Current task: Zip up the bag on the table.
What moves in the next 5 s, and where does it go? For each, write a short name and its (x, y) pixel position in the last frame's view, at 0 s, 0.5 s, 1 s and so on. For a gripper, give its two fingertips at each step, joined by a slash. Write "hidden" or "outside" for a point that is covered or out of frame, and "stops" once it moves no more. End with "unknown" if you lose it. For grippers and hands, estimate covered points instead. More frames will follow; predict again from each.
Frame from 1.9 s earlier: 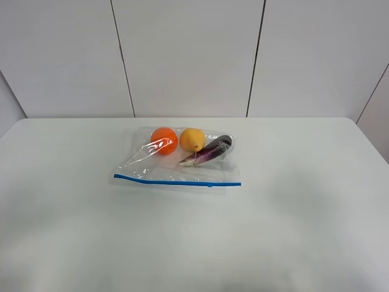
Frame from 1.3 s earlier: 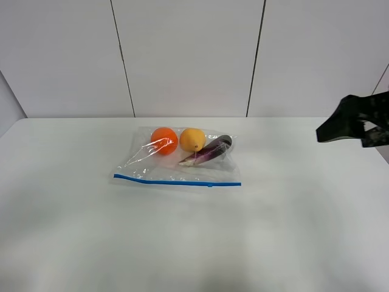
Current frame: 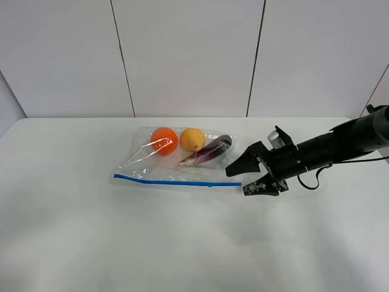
clear zip bag of produce with blue zipper: (180, 157) (180, 157) (180, 157) (180, 157) (180, 157) (179, 154) (176, 146) (174, 140) (174, 140) (174, 137) (181, 138)
right gripper: (226, 173)/(244, 191) (224, 172)/(242, 190) (222, 176)/(237, 190) (221, 181)/(231, 191) (224, 183)/(229, 189) (224, 180)/(226, 184) (218, 164)/(220, 168) (216, 153)/(218, 157) (216, 152)/(218, 156) (216, 147)/(217, 150) (216, 136)/(217, 139)

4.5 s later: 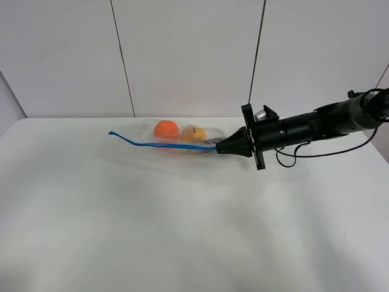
clear zip bag of produce with blue zipper: (174, 137) (181, 138) (184, 138) stops
left gripper: outside (119, 111)/(94, 87) (153, 137)/(137, 107) (197, 161)/(189, 126) (207, 147)/(200, 119) (204, 138)/(200, 123) (201, 132)/(200, 128) (201, 129)/(200, 127) (197, 128)/(196, 126) (190, 128)/(189, 125) (190, 128)/(188, 125)
right gripper: (216, 147)/(217, 150) (216, 135)/(217, 139) (216, 130)/(217, 134) stops

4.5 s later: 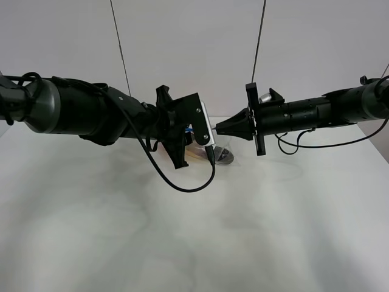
left gripper: (190, 128)/(188, 125) (190, 128)/(188, 125) (190, 128)/(188, 125) (169, 121)/(168, 119) (138, 115)/(137, 112) (115, 112)/(114, 109) (107, 114)/(106, 112) (100, 118)/(99, 115) (107, 105)/(106, 101) (66, 140)/(83, 134) (55, 154)/(81, 151)

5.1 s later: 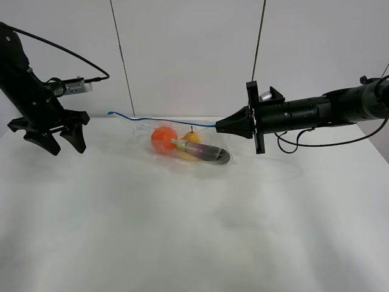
clear zip bag of produce with blue zipper: (179, 139) (179, 139) (180, 140) (180, 141) (180, 144) (186, 152) (198, 173) (200, 177) stops
right gripper: (215, 125)/(216, 128) (216, 127)/(217, 130) (216, 128)/(217, 132) (216, 130)/(217, 134) (232, 132)/(246, 139) (257, 130)/(284, 137) (284, 127)/(315, 125) (316, 125)/(354, 122) (354, 160)/(384, 158) (382, 219)/(388, 219) outside

